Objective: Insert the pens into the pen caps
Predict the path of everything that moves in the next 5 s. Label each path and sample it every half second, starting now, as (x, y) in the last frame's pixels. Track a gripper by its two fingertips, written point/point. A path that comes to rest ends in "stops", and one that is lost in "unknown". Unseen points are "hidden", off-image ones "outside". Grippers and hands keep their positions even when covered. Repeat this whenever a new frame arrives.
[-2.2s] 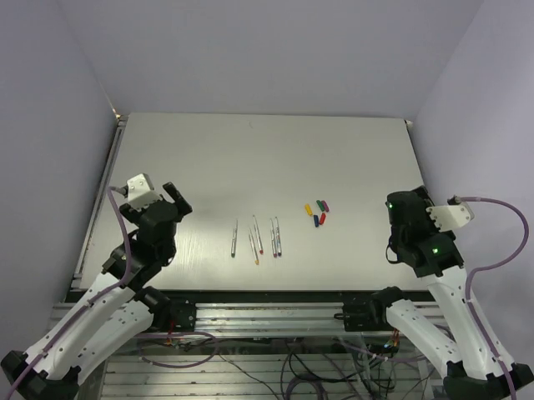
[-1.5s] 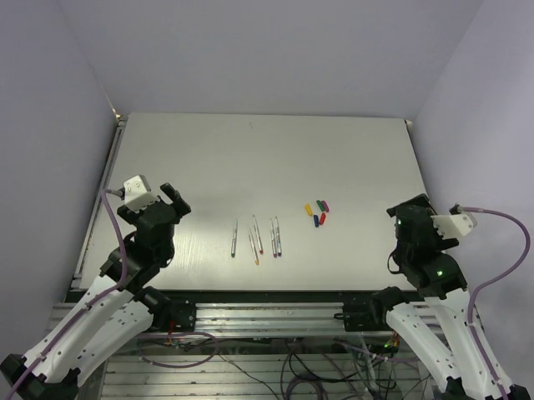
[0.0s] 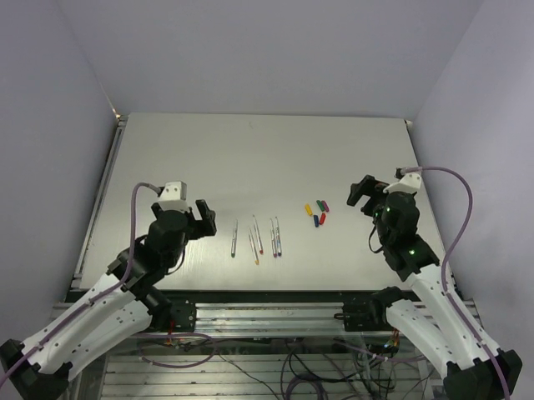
robot's left gripper: (186, 213)/(213, 212) (203, 220)/(229, 221) (205, 223)/(231, 220) (206, 230)/(227, 227) (216, 235)/(233, 234) (222, 235)/(238, 236) (228, 231)/(243, 232) (226, 235)/(239, 236) (228, 238)/(239, 240) (229, 242)/(241, 243) (231, 241)/(237, 242)
robot's right gripper: (354, 184)/(382, 193) (353, 180)/(382, 190) (359, 176)/(388, 187) (363, 180)/(388, 192) (365, 180)/(389, 191) (363, 183)/(387, 193) (362, 184)/(386, 194) (362, 186)/(385, 196) (362, 188)/(385, 198) stops

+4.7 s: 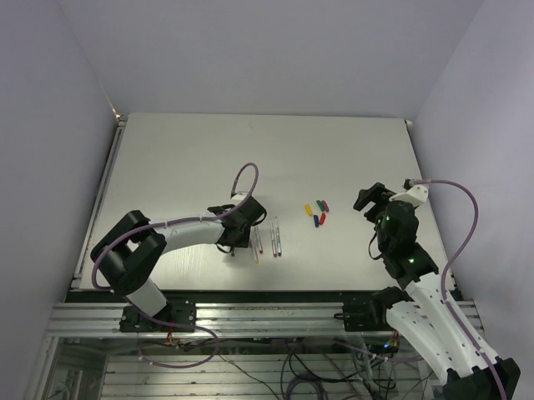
white pen with green end: (234, 238) (233, 236) (228, 235) (230, 225) (239, 223) (243, 224) (243, 224) (242, 225) stops
robot's left gripper: (230, 242)/(241, 243) (232, 240)/(232, 240) (228, 239)/(228, 239) (229, 226)/(229, 226) (239, 227)/(239, 227) (242, 228)/(242, 228) (242, 229)/(242, 229) (241, 229)/(241, 229) (239, 230)/(239, 230) stops
robot's right gripper: (363, 190)/(385, 201) (362, 190)/(385, 201) (353, 201)/(370, 207) (340, 201)/(345, 202) (320, 200)/(329, 200) (312, 201)/(321, 200) (313, 201)/(322, 200) (313, 202)/(322, 201) (313, 203)/(321, 202) stops

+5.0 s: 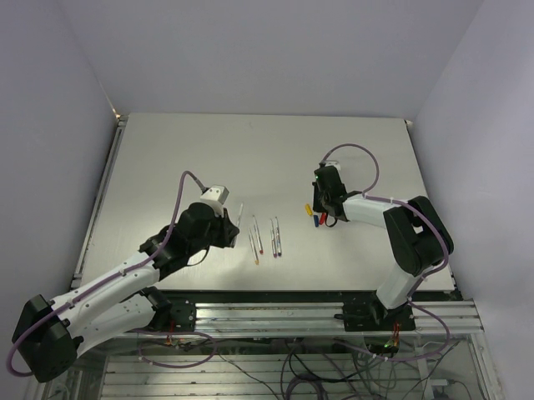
white pen with green end: (238, 225) (239, 217) (262, 203) (275, 204) (281, 204) (281, 202) (279, 202) (277, 203) (273, 204) (267, 206) (259, 195)
green pen cap: hidden hidden (315, 163) (304, 160) (292, 164) (287, 168) (285, 171) (279, 178) (273, 181) (268, 184) (257, 174)
robot's left gripper: (237, 230)/(237, 230) (238, 221)/(238, 221) (260, 209)/(260, 209) (278, 210)/(278, 210) (280, 211)/(280, 211) (280, 208)/(280, 208) (279, 208)/(279, 208) (276, 207)/(276, 207) (272, 205)/(272, 205) (266, 207)/(266, 207) (259, 198)/(259, 198)
robot's right gripper: (316, 204)/(318, 204) (314, 177)/(316, 177) (315, 160)/(317, 160) (311, 150)/(312, 150) (289, 163)/(290, 162) (289, 164)/(290, 163) (286, 168)/(287, 167) (278, 176)/(279, 175) (273, 179)/(274, 178) (267, 183)/(269, 183) (248, 178)/(261, 172)

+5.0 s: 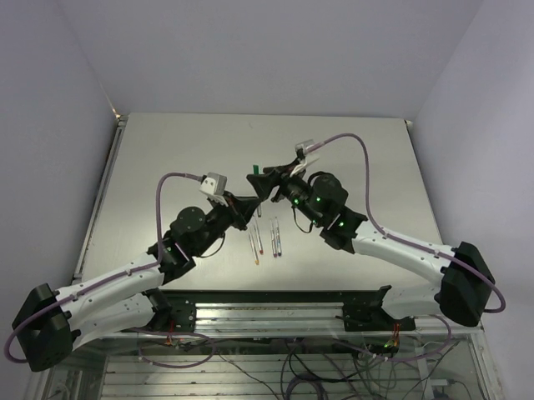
white pen with green end: (258, 194) (236, 198) (225, 197) (223, 201) stops
green pen cap: (256, 173) (234, 177) hidden hidden hidden hidden (219, 188) stops
robot's left gripper: (258, 198)/(258, 198) (241, 205)/(241, 205) (225, 196)/(225, 196) (226, 204)/(226, 204) (219, 206)/(231, 205) (213, 199)/(234, 197) (240, 221)/(257, 223) (243, 238)/(255, 241) (243, 242)/(255, 245) (243, 244)/(254, 247) (241, 246)/(251, 249)
robot's right gripper: (249, 175)/(263, 169) (286, 150)/(316, 148) (312, 159)/(335, 164) (316, 171)/(338, 176) (316, 174)/(337, 179) (317, 174)/(338, 179) (324, 179)/(341, 185) (321, 184)/(338, 189) (320, 186)/(336, 191) stops

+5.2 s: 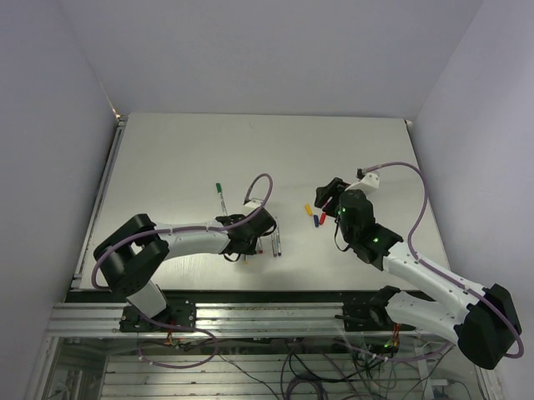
white pen with yellow end: (249, 246) (247, 246) (245, 241) (244, 237) (245, 235) (246, 236) (247, 236) (252, 232) (267, 221) (286, 206) (287, 205)
yellow pen cap: (309, 210) (309, 210) (309, 210) (309, 210) (309, 210) (309, 210) (308, 210) (307, 202) (303, 180) (293, 173) (292, 172)
robot's left gripper: (243, 246)/(249, 248) (245, 248)/(245, 248) (241, 250)/(241, 250) (244, 236)/(244, 236) (246, 235)/(246, 235) (247, 236)/(247, 236) (246, 237)/(246, 237) (251, 235)/(251, 235) (267, 223)/(267, 223) (287, 209)/(287, 209) (286, 209)/(286, 209)
robot's right gripper: (319, 188)/(334, 194) (320, 187)/(335, 193) (317, 185)/(333, 188) (305, 202)/(318, 202) (306, 205)/(316, 205) (304, 208)/(312, 207) (307, 208)/(308, 208) (306, 196)/(307, 196) (308, 174)/(309, 174) (294, 169)/(295, 169) (294, 167)/(295, 166)

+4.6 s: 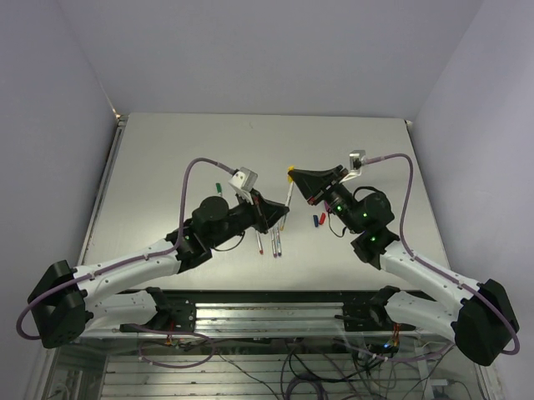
white pen with yellow end: (287, 205) (286, 205) (285, 205) (284, 205) (282, 206) (280, 205) (278, 204) (275, 204) (270, 201) (266, 196) (256, 195)
yellow pen cap: (290, 174) (292, 171) (292, 171) (290, 173) (288, 175) (284, 177) (280, 178) (276, 180) (271, 178) (266, 173) (255, 172)
robot's left gripper: (288, 208)/(288, 208) (286, 210)/(286, 210) (285, 210)/(285, 210) (284, 209)/(284, 209) (282, 209)/(282, 209) (280, 209)/(280, 209) (279, 205)/(279, 205) (275, 203)/(275, 203) (271, 199)/(271, 199) (267, 197)/(267, 197) (257, 194)/(257, 194)
robot's right gripper: (292, 170)/(293, 170) (294, 167)/(295, 166) (294, 167)/(295, 166) (291, 169)/(292, 169) (288, 172)/(289, 172) (286, 172)/(287, 172) (281, 174)/(282, 174) (277, 178)/(278, 178) (271, 177)/(272, 177) (263, 183)/(271, 179) (274, 176)/(289, 171)

